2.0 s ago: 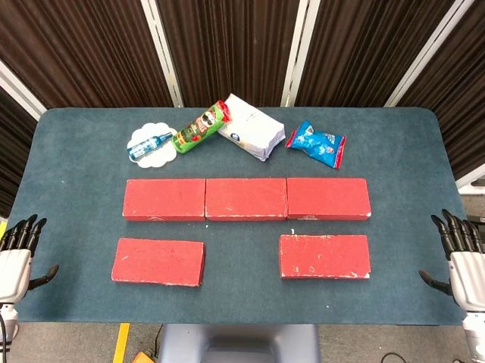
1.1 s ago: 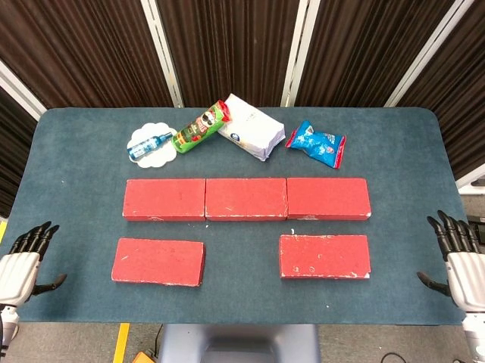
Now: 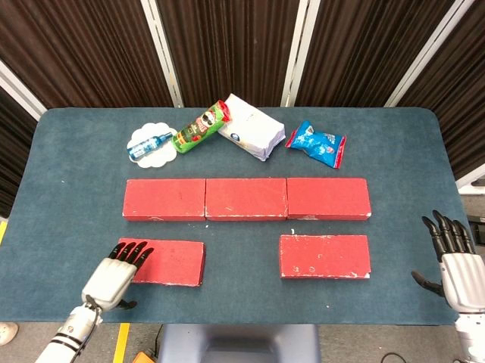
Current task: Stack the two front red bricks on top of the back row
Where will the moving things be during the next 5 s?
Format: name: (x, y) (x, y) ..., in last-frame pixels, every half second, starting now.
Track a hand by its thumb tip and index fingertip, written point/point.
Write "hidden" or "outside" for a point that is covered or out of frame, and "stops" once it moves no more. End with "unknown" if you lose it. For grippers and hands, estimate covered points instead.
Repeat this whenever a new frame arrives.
red brick: (158, 262) (158, 262) (158, 262) (158, 262) (158, 262) (158, 262) (158, 262) (157, 262) (147, 253) (148, 233) (179, 204)
left robot hand: (136, 303)/(153, 249) (158, 295)/(173, 241) (163, 287)/(177, 235) (162, 286)/(175, 234) (158, 287)/(171, 237) (158, 286)/(170, 237) (156, 286)/(168, 237) (154, 286)/(165, 235) (144, 277)/(155, 227) (146, 258)/(155, 205) (177, 227)/(183, 175)
right robot hand: (412, 272)/(423, 217) (411, 272)/(421, 217) (410, 273)/(419, 218) (409, 273)/(418, 218) stops

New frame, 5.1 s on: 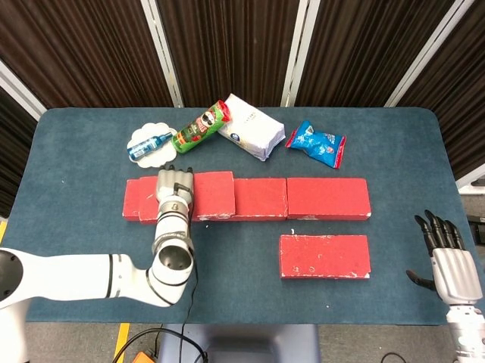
red brick: (187, 197) (199, 193) stops
left robot hand: (184, 220)/(190, 169) (199, 216)/(203, 165) (201, 220)/(206, 170) stops

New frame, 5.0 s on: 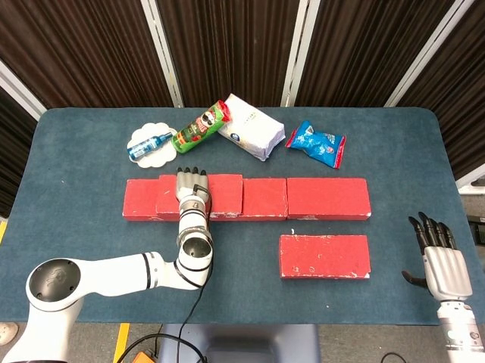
left robot hand: (200, 219)/(204, 170) (202, 219)/(206, 168) (204, 219)/(208, 169) (176, 208)/(179, 154) (125, 193)/(124, 135) (56, 253)/(47, 203) (52, 265)/(35, 216) (52, 266)/(34, 217) (51, 266)/(34, 218) (48, 265)/(30, 217) (48, 265)/(28, 217)
right robot hand: (402, 271)/(408, 217) (402, 272)/(409, 218) (402, 272)/(410, 218) (402, 273)/(410, 218) (402, 275)/(409, 219) (385, 278)/(383, 223) (355, 286)/(338, 231) (343, 283)/(323, 231) (337, 281)/(319, 231) (333, 281)/(314, 231) (331, 281)/(312, 231)

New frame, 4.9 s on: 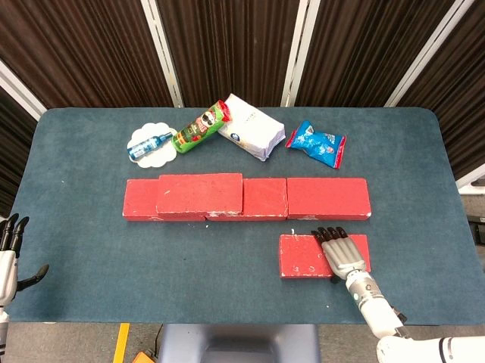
red brick with white chips: (324, 256) (323, 256) (317, 250) (314, 203) (306, 188) (296, 192) (290, 194) (287, 194) stops
right robot hand: (332, 281)/(312, 231) (329, 281)/(309, 231) (324, 274)/(304, 225) (318, 229)/(304, 177) (310, 213)/(297, 163) (300, 216)/(286, 167) (295, 217)/(280, 170) (291, 217)/(277, 170) (290, 216)/(275, 169) stops

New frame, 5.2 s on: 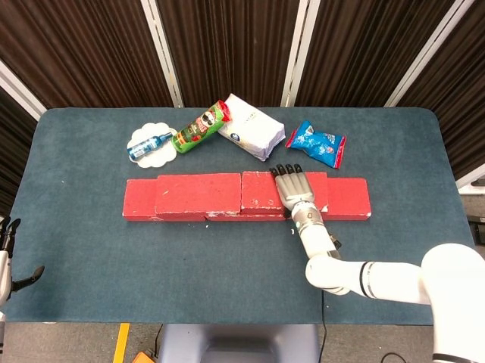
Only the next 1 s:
right robot hand: (286, 216)/(271, 169) (293, 219)/(274, 166) (364, 257)/(358, 207)

